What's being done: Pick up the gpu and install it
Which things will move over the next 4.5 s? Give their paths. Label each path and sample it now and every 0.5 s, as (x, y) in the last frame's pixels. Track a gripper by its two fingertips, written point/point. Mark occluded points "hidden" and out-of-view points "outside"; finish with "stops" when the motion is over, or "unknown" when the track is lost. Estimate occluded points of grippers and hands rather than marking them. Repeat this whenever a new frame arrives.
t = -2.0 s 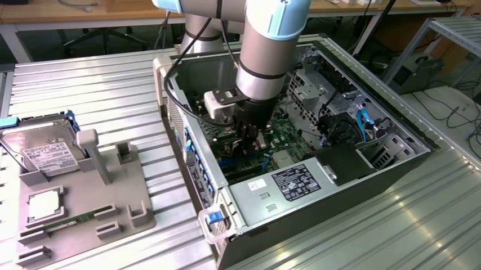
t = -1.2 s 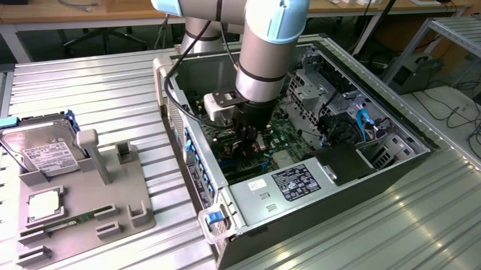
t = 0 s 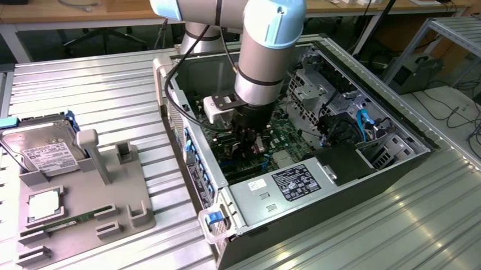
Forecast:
gripper: (239, 153)/(242, 160) (239, 153)/(242, 160) (238, 152)/(243, 161) (240, 150)/(244, 159) (242, 146)/(247, 155) (244, 141)/(249, 150) (246, 135)/(251, 144) (247, 133)/(253, 142) (249, 136)/(251, 139) (250, 137)/(250, 137)

